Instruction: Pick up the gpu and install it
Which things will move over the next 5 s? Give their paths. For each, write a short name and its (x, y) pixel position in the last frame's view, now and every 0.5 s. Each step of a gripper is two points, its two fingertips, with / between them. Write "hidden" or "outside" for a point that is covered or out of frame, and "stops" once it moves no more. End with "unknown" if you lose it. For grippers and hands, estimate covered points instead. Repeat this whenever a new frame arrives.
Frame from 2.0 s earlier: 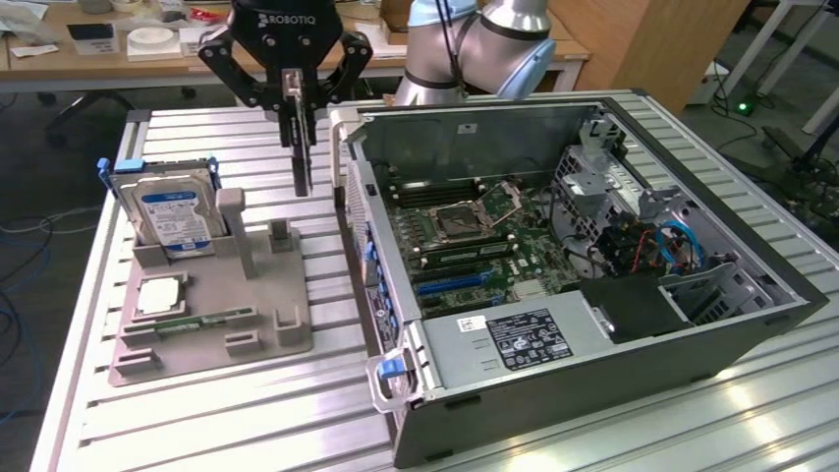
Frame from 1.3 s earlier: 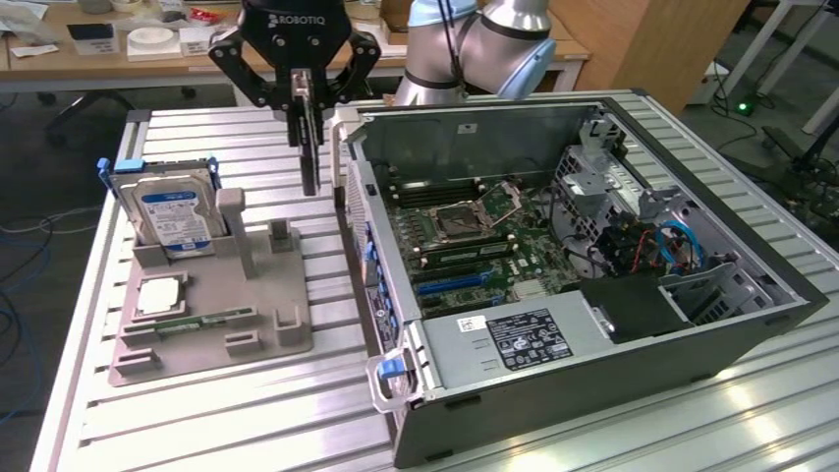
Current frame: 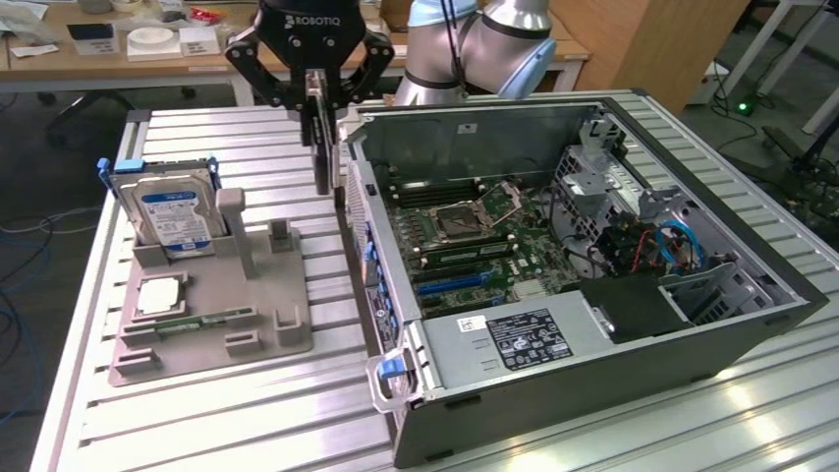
graphics card: (320, 131) (325, 131) (329, 131) (334, 131) (339, 131) (343, 131) (348, 131) (353, 131) (357, 131) (362, 131) (367, 131)
gripper: (327, 141)/(309, 142) (332, 141)/(313, 142) (336, 141)/(317, 142) (340, 141)/(322, 142) (344, 141)/(326, 142) (348, 141)/(330, 142) (353, 141)/(335, 142) (357, 141)/(339, 142) (361, 141)/(343, 142) (365, 141)/(347, 142) (369, 141)/(351, 141)

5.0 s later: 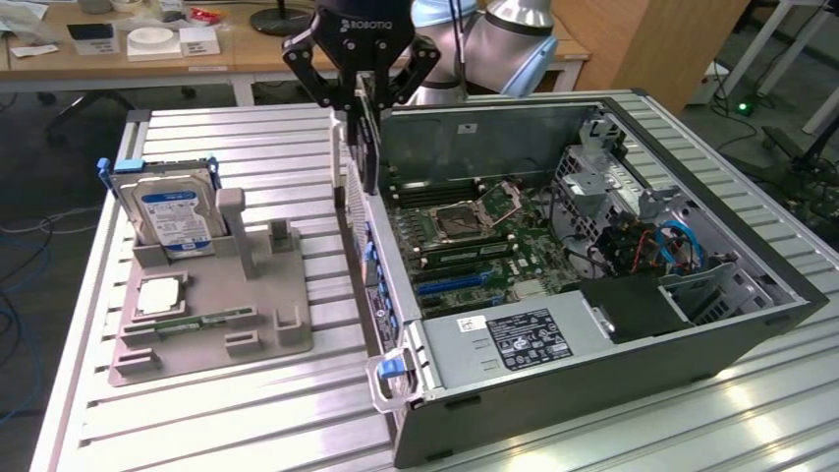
graphics card: (367, 131) (371, 131) (375, 131) (379, 131) (383, 131) (390, 131) (398, 131) (405, 131) (413, 131) (421, 131) (429, 131)
gripper: (369, 141)/(351, 141) (373, 141)/(355, 141) (376, 141)/(359, 141) (379, 141)/(362, 141) (384, 141)/(366, 141) (390, 140)/(373, 141) (398, 140)/(381, 141) (405, 140)/(388, 141) (412, 140)/(395, 141) (420, 140)/(403, 141) (428, 140)/(412, 141)

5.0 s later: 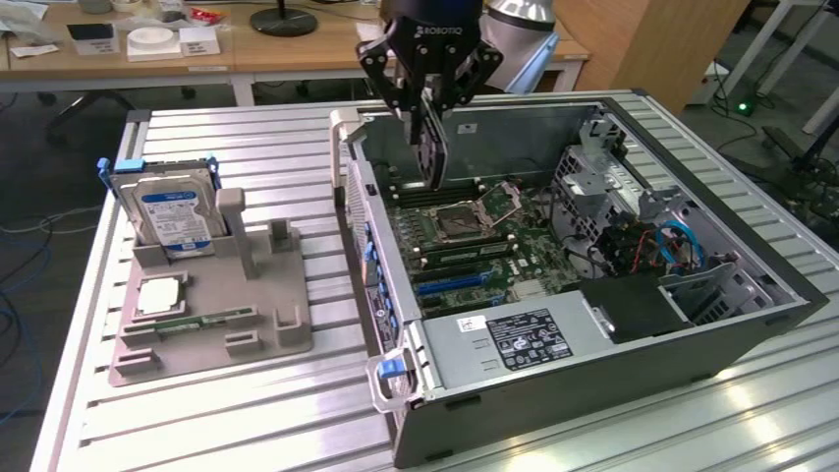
graphics card: (429, 131) (438, 131) (447, 131) (457, 131) (466, 131) (475, 131) (483, 131) (492, 130) (502, 130) (511, 130) (521, 130)
gripper: (428, 140)/(412, 141) (438, 139)/(422, 140) (446, 139)/(430, 140) (454, 139)/(439, 140) (462, 139)/(446, 140) (470, 139)/(455, 140) (478, 139)/(463, 140) (488, 139)/(473, 140) (497, 138)/(483, 139) (506, 138)/(492, 139) (515, 138)/(501, 139)

